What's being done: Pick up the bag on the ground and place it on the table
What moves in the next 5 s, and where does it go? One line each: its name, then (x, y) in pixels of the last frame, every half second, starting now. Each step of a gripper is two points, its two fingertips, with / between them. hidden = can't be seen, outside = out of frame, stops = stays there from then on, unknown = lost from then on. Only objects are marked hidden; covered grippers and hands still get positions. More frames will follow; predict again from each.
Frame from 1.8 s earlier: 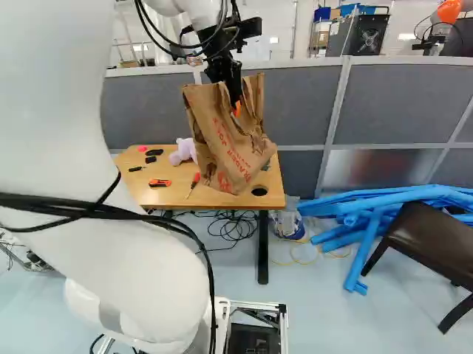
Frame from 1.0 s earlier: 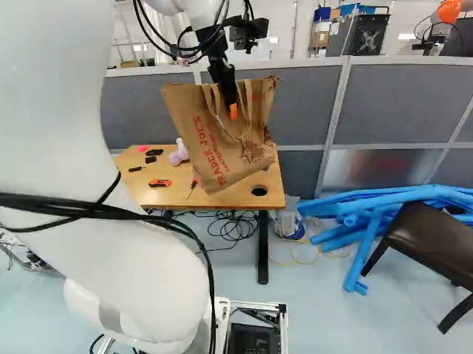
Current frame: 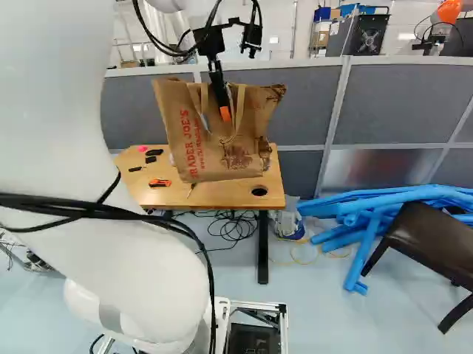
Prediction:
brown paper bag: (219, 131) (219, 133) (226, 141) (234, 149) (239, 155) (240, 158) (239, 158) stops
black gripper with orange fingertips: (227, 121)/(228, 118) (225, 125)/(226, 122) (231, 132)/(232, 129) (238, 139)/(239, 136) (243, 145)/(243, 143) (245, 150)/(245, 147) (243, 149)/(246, 142) (241, 149)/(247, 137) (239, 147)/(248, 132) (236, 140)/(246, 125) (234, 132)/(244, 115)

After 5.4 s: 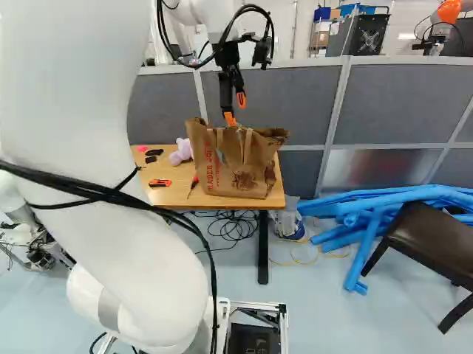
brown paper bag: (235, 159) (236, 158) (237, 157) (243, 150) (247, 142) (248, 138) stops
black gripper with orange fingertips: (232, 125)/(242, 108) (229, 121)/(241, 104) (227, 117)/(239, 100) (227, 117)/(239, 100) (227, 117)/(239, 100) (227, 117)/(239, 100) (227, 118)/(239, 101) (229, 122)/(238, 104) (232, 129)/(237, 111) (236, 137)/(236, 120) (240, 146)/(236, 131)

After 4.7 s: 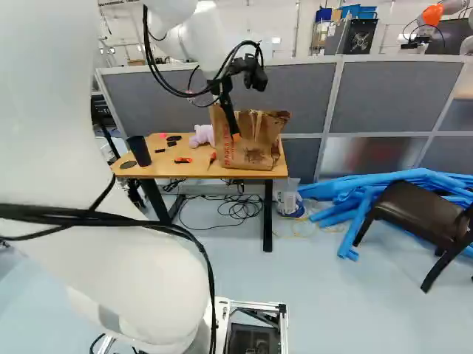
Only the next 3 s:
black gripper with orange fingertips: (237, 141)/(236, 124) (242, 149)/(236, 135) (244, 156)/(235, 144) (244, 162)/(234, 151) (244, 167)/(232, 158) (242, 170)/(230, 163) (241, 172)/(228, 167)

